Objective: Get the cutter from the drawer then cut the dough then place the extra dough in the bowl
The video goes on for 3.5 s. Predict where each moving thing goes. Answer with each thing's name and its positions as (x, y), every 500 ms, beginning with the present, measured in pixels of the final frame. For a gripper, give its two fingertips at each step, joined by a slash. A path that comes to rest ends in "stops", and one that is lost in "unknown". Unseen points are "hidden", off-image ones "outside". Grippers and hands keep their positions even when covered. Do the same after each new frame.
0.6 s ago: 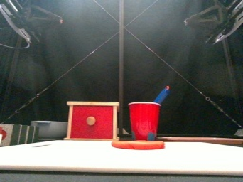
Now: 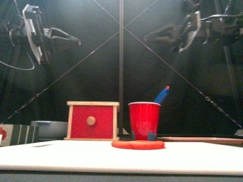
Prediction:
left gripper: (80, 42)/(80, 43) (85, 62)/(81, 69) (89, 82)/(82, 94) (94, 102)/(84, 120) (97, 111)/(86, 128) (99, 117)/(89, 132) (100, 118)/(91, 130) (100, 119)/(93, 129)
right gripper: (145, 38)/(145, 40) (124, 60)/(125, 62) (102, 82)/(105, 84) (81, 103)/(84, 107) stops

